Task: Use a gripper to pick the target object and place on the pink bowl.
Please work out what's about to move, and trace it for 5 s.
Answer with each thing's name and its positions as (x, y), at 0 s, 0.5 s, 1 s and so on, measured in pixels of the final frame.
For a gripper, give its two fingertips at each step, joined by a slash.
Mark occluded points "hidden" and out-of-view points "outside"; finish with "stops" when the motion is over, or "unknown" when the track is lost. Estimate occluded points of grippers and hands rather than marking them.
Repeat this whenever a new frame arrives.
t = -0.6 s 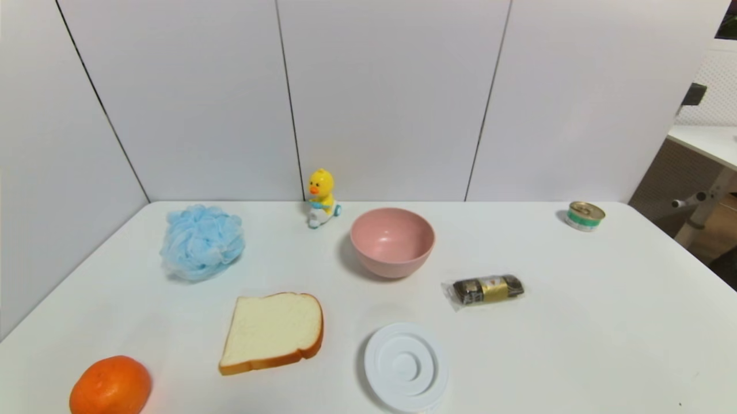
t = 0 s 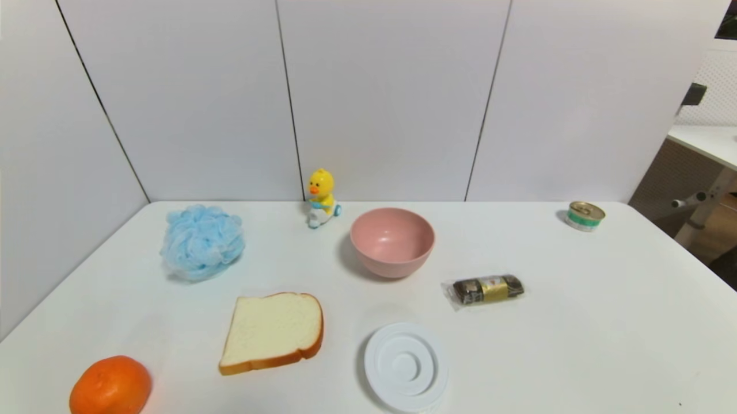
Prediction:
blue bath pouf: (203, 241) (203, 241) (203, 241) (203, 241) (203, 243) (203, 245) (205, 245) (211, 231) (218, 216) (277, 164) (348, 181)
robot's left gripper: outside outside outside/(9, 402) outside/(76, 235) (147, 187)/(209, 197) (196, 208)/(245, 217) (199, 225)/(247, 234) (210, 228)/(232, 232) (223, 195)/(230, 197) (281, 134)/(288, 136) (363, 154)/(369, 157)

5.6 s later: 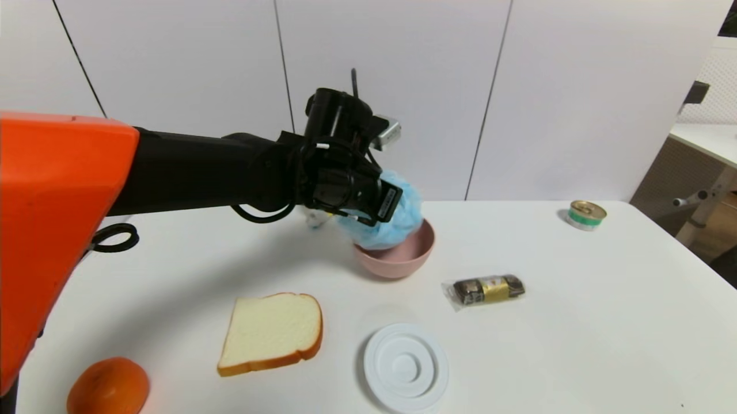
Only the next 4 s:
blue bath pouf: (381, 210) (389, 223) stops
robot's left gripper: (391, 183)/(397, 186) (401, 200)/(407, 203) (399, 204)/(409, 210) (389, 190)/(419, 207) (357, 152)/(401, 173) (192, 160)/(251, 186) outside/(59, 322) outside outside

